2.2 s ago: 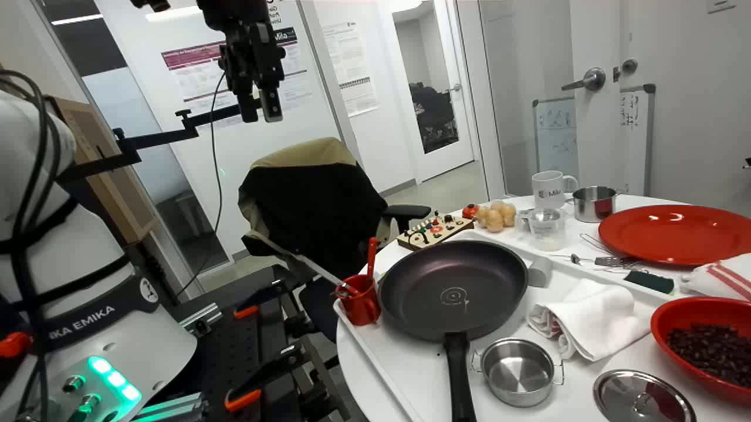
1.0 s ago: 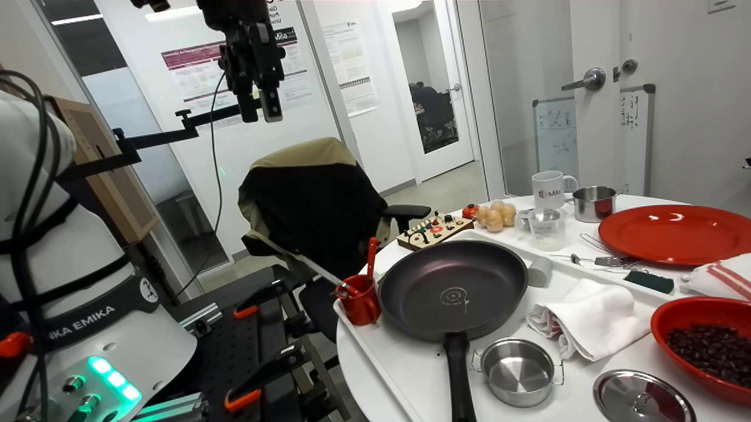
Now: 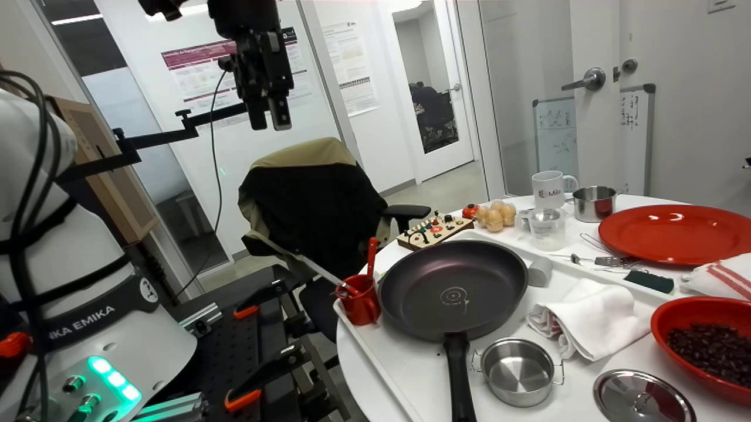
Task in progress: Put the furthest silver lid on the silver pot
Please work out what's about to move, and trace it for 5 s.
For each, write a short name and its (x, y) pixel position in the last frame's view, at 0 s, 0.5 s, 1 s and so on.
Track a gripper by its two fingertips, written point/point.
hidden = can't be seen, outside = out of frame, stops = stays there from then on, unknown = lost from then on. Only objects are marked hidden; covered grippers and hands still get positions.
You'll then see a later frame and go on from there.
gripper: (283, 132)/(262, 131) (333, 157)/(309, 158) (404, 184)/(371, 187) (486, 228)/(438, 221) (559, 257)/(500, 240) (603, 276)/(543, 254) (647, 317)/(580, 285) (661, 351)/(592, 310) (671, 364)/(599, 320) (672, 363)/(600, 319) (670, 369)/(599, 324)

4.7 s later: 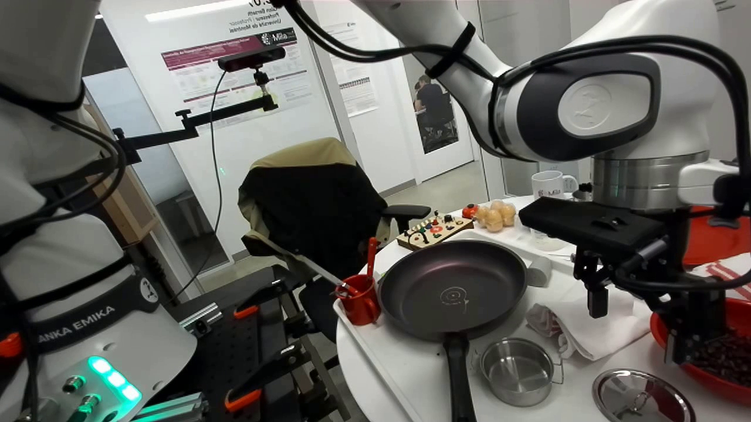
silver lid with knob: (643, 400) (643, 400) (643, 400) (643, 400) (643, 400) (643, 400) (645, 402) (649, 408) (653, 409) (661, 411) (663, 411)
gripper: (672, 363)/(600, 319) (668, 377)/(598, 331) (673, 411)/(599, 358) outside/(599, 373) (656, 416)/(586, 365) outside/(588, 381) outside/(609, 392) outside/(619, 385) outside/(632, 395) (679, 420)/(666, 411) (678, 419)/(668, 413)

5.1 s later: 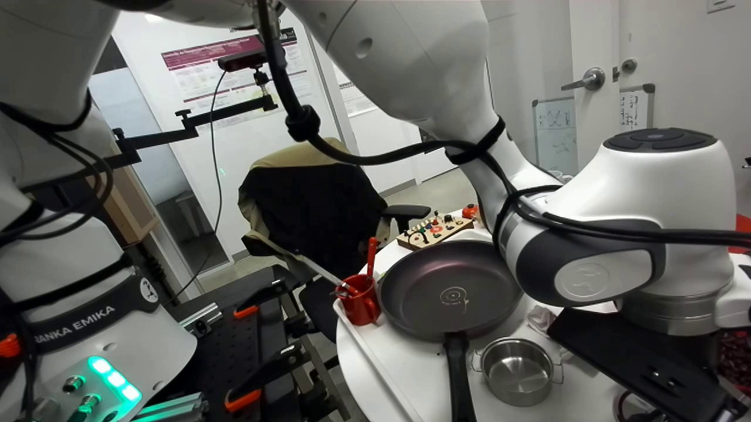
silver lid with knob: (663, 411) (664, 407) (650, 392) (591, 370) (540, 358) (506, 352) (504, 357) (502, 360) (502, 363) (509, 367) (519, 369)
gripper: (678, 419)/(668, 413) (678, 410)/(668, 404) (659, 386)/(649, 380) (601, 364)/(593, 359) (538, 347)/(532, 344) (511, 347)/(505, 344) (511, 354)/(505, 350) (508, 354)/(503, 351) (508, 358)/(502, 355) (516, 363)/(510, 359) (525, 365)/(519, 362)

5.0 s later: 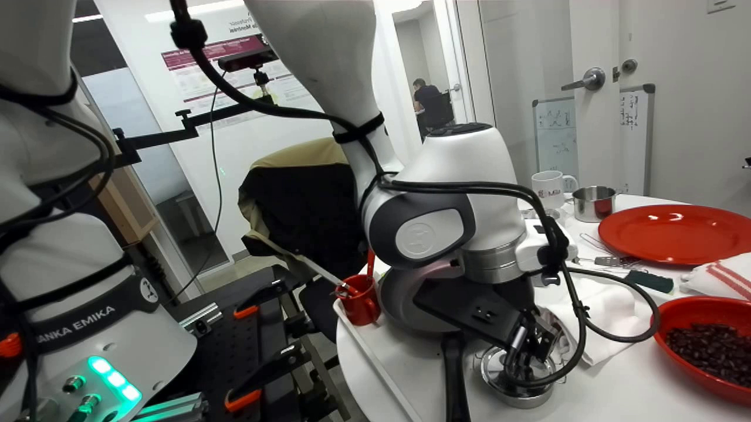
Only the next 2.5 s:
gripper: (525, 365)/(519, 362) (530, 360)/(524, 357) (536, 359)/(518, 350) (548, 364)/(501, 342) (552, 365)/(498, 340) (553, 345)/(497, 322)

